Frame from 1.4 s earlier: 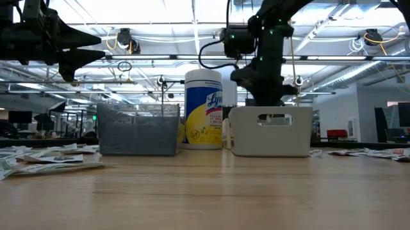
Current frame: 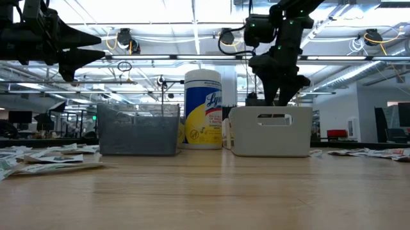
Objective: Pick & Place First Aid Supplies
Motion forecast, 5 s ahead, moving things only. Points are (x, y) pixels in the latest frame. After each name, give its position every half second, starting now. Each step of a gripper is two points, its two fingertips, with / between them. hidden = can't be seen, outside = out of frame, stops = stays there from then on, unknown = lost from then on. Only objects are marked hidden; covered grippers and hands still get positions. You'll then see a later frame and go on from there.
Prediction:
small white first aid packet: (354, 151) (354, 151) (354, 151) (354, 151) (353, 151) (353, 151) (352, 151) (337, 128) (321, 109) (295, 105) (275, 109)
robot's right gripper: (268, 104)/(279, 107) (288, 111)/(299, 112) (311, 116)/(325, 116) (330, 118)/(346, 116) (346, 128)/(364, 126) (348, 141)/(362, 139) (354, 140)/(355, 140) (346, 116)/(346, 116) (325, 103)/(325, 103) (298, 101)/(298, 101) (278, 99)/(278, 99)

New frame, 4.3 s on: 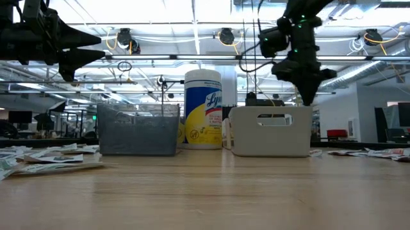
small white first aid packet: (307, 107) (275, 102) (274, 120) hidden hidden hidden hidden hidden hidden hidden hidden
robot's right gripper: (310, 101)/(310, 101) (280, 98)/(280, 98) (276, 116)/(276, 116) (278, 135)/(281, 135) (273, 126)/(280, 128) (275, 103)/(282, 106) (294, 107)/(304, 109) (324, 119)/(340, 119) (348, 128)/(367, 125) (359, 137)/(379, 135) (360, 141)/(377, 139)

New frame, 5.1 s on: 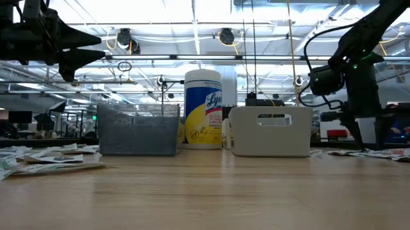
small white first aid packet: (373, 151) (369, 150) (354, 122) (326, 112) (294, 105) (273, 108) (272, 121) (274, 128) hidden hidden hidden
robot's right gripper: (363, 141)/(376, 140) (361, 137)/(361, 137) (350, 109)/(351, 109) (328, 99)/(328, 99) (291, 96)/(291, 96) (271, 98)/(271, 98) (267, 127)/(267, 127) (262, 131)/(265, 131) (264, 109)/(269, 111) (291, 104)/(299, 107) (327, 113)/(337, 114)

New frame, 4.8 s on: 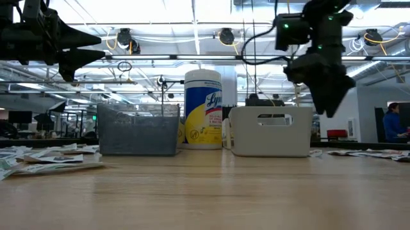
small white first aid packet: (344, 152) (344, 152) (343, 150) (341, 149) (334, 121) (328, 107) (304, 111) (276, 120) (272, 127) hidden hidden
robot's right gripper: (318, 110)/(326, 111) (338, 130)/(348, 130) (340, 147)/(349, 147) (341, 145)/(342, 145) (329, 115)/(329, 115) (325, 98)/(325, 98) (285, 102)/(285, 102) (269, 116)/(269, 116) (268, 127)/(269, 127) (262, 121)/(272, 124) (276, 95)/(286, 101)

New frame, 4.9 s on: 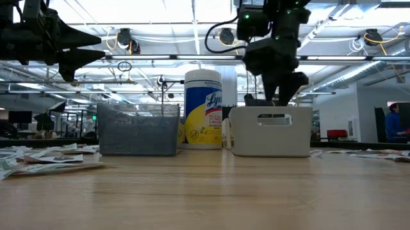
robot's right gripper: (269, 101)/(281, 106) (318, 93)/(326, 99) (373, 112)/(377, 116) (400, 121)/(402, 125) outside outside outside outside (400, 108)/(400, 108) (387, 106)/(388, 106) (366, 111)/(381, 107)

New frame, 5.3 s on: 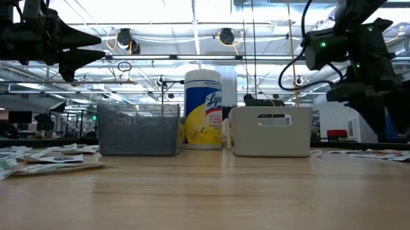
small white first aid packet: (401, 153) (401, 153) (405, 148) (394, 125) (381, 102) (349, 85) (289, 84) (268, 96) (270, 124) hidden hidden
robot's right gripper: (379, 127)/(396, 123) (401, 146)/outside (409, 153)/(409, 153) (406, 141)/(406, 141) (370, 104)/(370, 104) (353, 92)/(353, 92) (284, 92)/(284, 92) (263, 105)/(263, 105) (266, 130)/(266, 130) (260, 131)/(273, 131) (274, 95)/(281, 99)

